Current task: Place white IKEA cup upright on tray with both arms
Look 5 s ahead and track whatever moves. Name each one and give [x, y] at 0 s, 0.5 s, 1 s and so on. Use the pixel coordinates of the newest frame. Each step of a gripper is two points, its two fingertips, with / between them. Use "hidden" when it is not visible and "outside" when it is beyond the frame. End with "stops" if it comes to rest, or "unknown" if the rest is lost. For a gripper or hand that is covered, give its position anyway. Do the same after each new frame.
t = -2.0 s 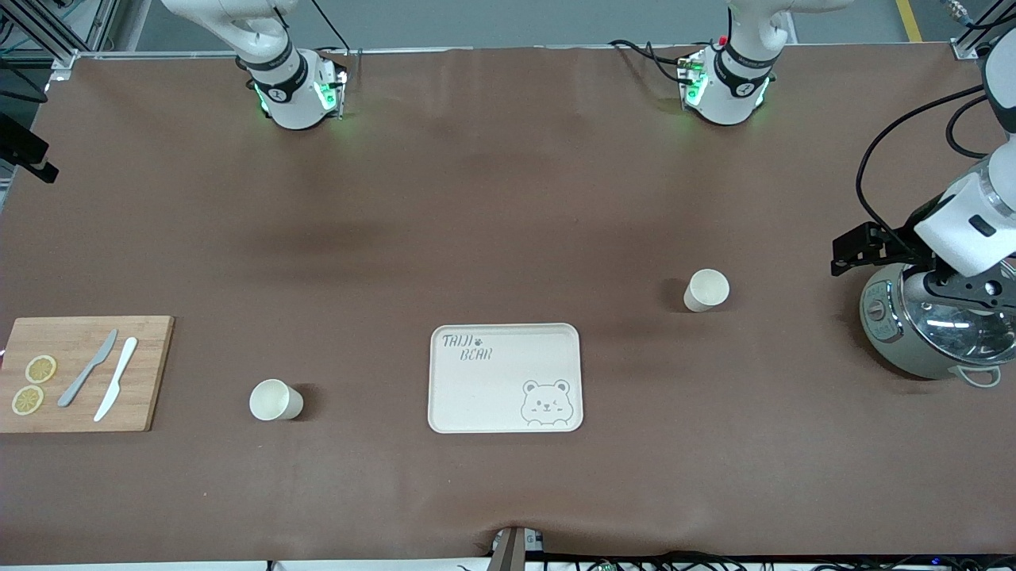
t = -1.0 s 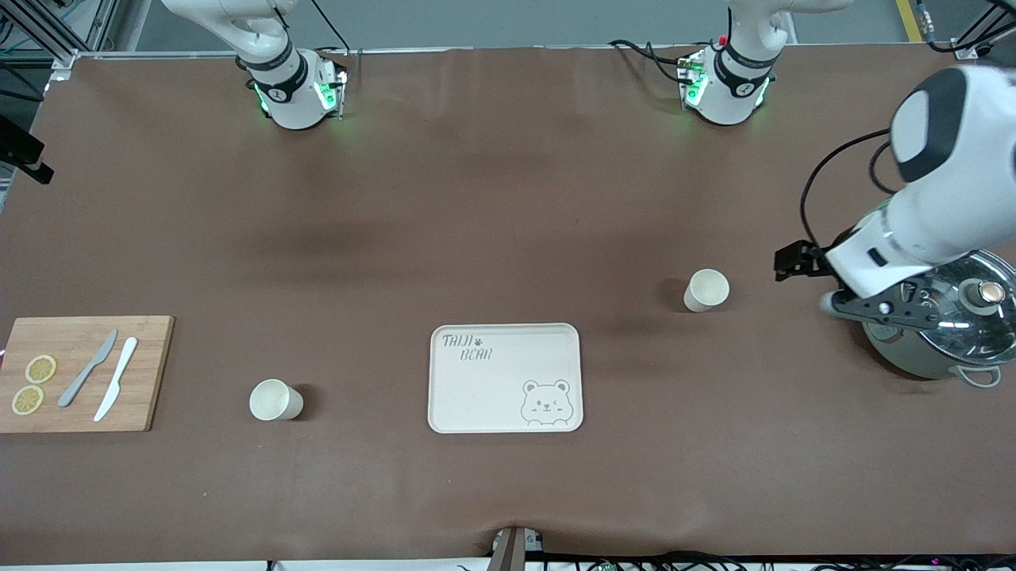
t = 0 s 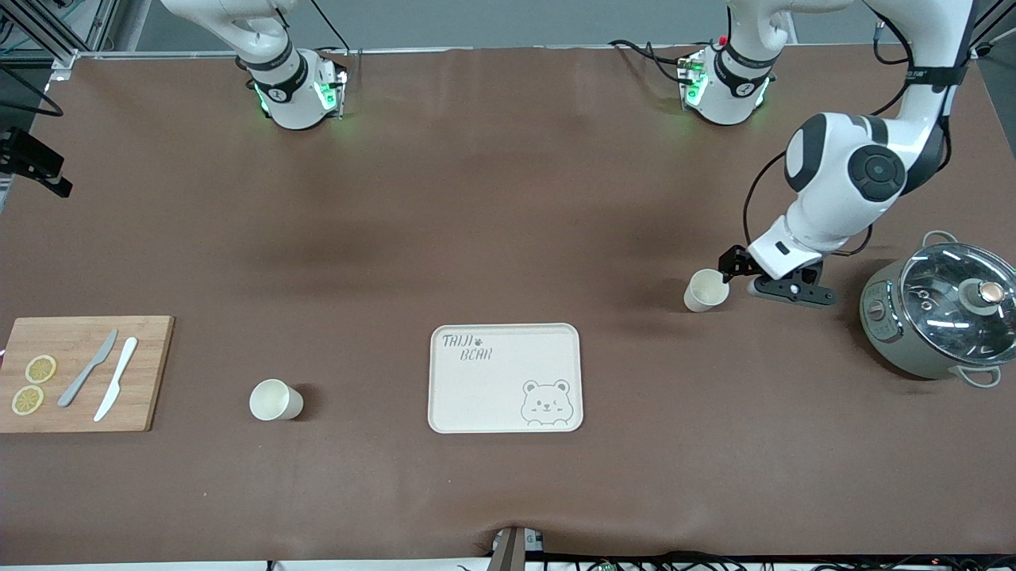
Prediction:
white cup: [706, 290] [706, 290] [706, 290] [706, 290] [706, 290] [703, 291] [700, 302] [653, 333] [605, 349] [572, 350] [557, 352]
robot's left gripper: [726, 280]/[773, 289] [714, 287]/[758, 295] [704, 290]/[747, 298] [700, 293]/[741, 301] [704, 296]/[727, 301] [713, 298]/[715, 299] [711, 310]/[712, 310] [664, 334]/[665, 334] [621, 351]/[622, 351] [581, 350]/[582, 350] [569, 352]/[571, 352]
robot's right gripper: outside/[69, 193] [23, 203]/[92, 200] [21, 207]/[90, 204] [53, 219]/[120, 216] [134, 296]/[191, 293] [176, 353]/[226, 355] [202, 378]/[248, 382] [225, 391]/[268, 395] [229, 397]/[271, 400] [230, 404]/[272, 407] [238, 407]/[270, 409]

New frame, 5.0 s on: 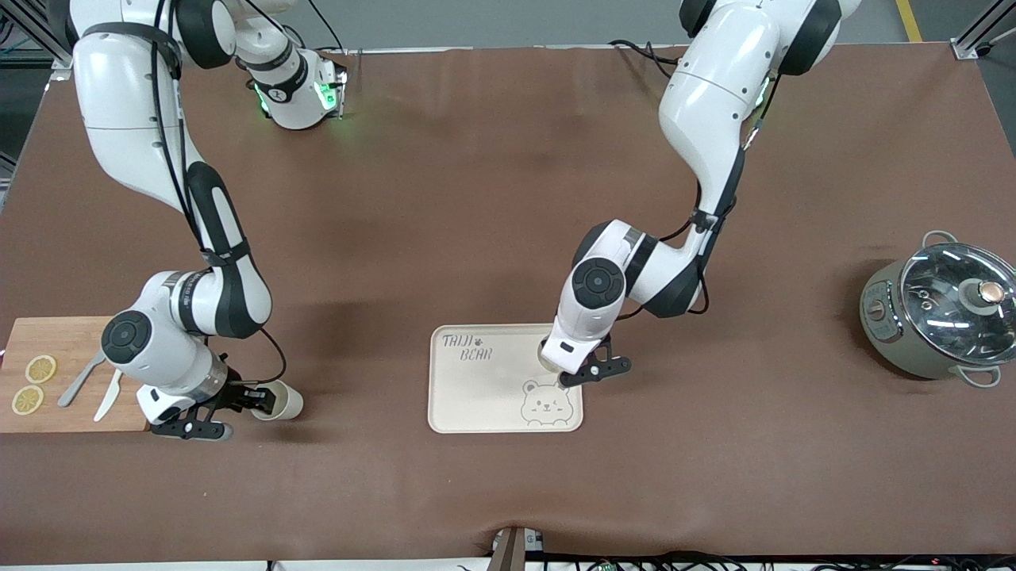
white cup: [276, 400] [272, 409] [280, 403] [360, 388] [438, 373] [451, 374] [463, 375] stops
robot's left gripper: [569, 353]/[570, 352] [565, 354]/[566, 354] [558, 354]/[560, 353] [544, 355]/[564, 349] [535, 351]/[578, 338] [553, 356]/[596, 341] [608, 373]/[656, 361] [740, 369]/[793, 367] [812, 339]/[869, 347] [811, 294]/[869, 302] [805, 272]/[863, 281]
robot's right gripper: [240, 408]/[268, 410] [256, 411]/[258, 411] [263, 403]/[265, 403] [329, 388]/[331, 389] [428, 367]/[430, 368] [445, 372]/[447, 373] [451, 373]/[453, 373] [449, 373]/[457, 375] [405, 372]/[446, 383] [242, 230]/[304, 242] [36, 198]/[101, 200]

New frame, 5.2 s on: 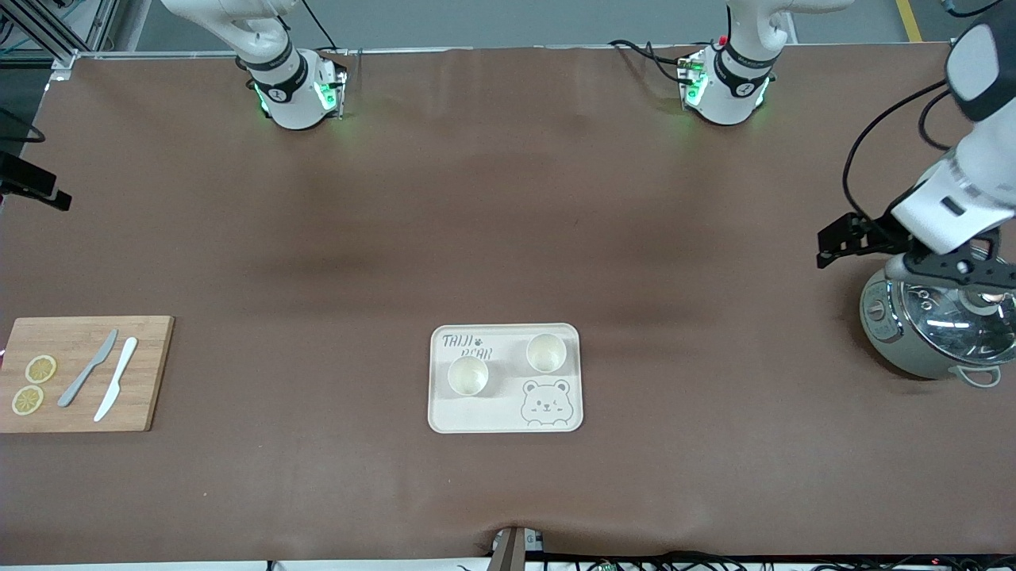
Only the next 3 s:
robot's left gripper: [818, 265]/[880, 275] [862, 240]/[932, 249] [858, 235]/[928, 245] [866, 229]/[935, 239] [886, 221]/[957, 230] [881, 222]/[951, 230] [855, 224]/[923, 235]

